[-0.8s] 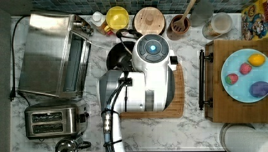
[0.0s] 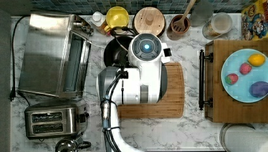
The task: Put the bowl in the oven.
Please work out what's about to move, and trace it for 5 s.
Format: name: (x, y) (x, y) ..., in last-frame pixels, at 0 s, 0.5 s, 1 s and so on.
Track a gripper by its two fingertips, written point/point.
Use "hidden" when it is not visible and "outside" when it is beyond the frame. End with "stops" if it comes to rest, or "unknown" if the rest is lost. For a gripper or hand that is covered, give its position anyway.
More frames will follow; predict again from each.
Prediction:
black bowl: (120, 53) (109, 63) (95, 69) hidden hidden hidden hidden hidden hidden hidden hidden
gripper: (140, 68)/(137, 65) (128, 71)/(124, 70) (114, 74)/(111, 73) (104, 73)/(100, 73) (87, 68)/(84, 67) (79, 63)/(75, 62) (79, 62)/(76, 60) (84, 67)/(78, 63) (84, 67)/(75, 61) (87, 61)/(77, 54) (90, 55)/(79, 48)

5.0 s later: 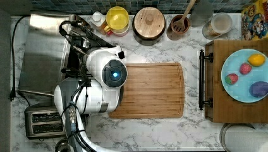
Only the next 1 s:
gripper: (90, 55)/(79, 48) (91, 58)/(80, 52) (92, 62)/(81, 56)

